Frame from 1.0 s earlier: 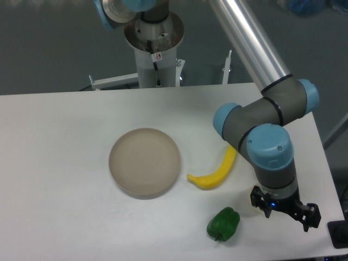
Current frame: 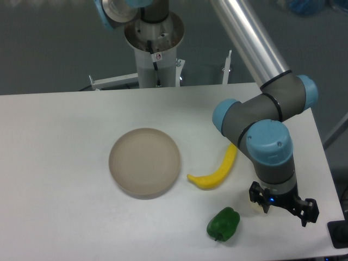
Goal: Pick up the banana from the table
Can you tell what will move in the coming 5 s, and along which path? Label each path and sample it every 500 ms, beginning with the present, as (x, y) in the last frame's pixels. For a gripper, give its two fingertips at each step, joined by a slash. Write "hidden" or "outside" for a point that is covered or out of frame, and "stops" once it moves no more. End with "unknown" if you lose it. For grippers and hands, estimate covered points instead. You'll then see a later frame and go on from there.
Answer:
yellow banana: (219, 172) (219, 172) (219, 172) (219, 172) (219, 172) (219, 172) (219, 172) (219, 172) (218, 172) (218, 172) (231, 176)
gripper: (306, 224)/(270, 211) (302, 206)/(267, 194) (289, 177)/(257, 165) (265, 164)/(238, 150) (253, 163)/(227, 149) (245, 166)/(219, 155) (243, 166)/(216, 156) (238, 168)/(213, 158) (232, 167)/(219, 162) (230, 166)/(222, 163) (243, 168)/(237, 166)

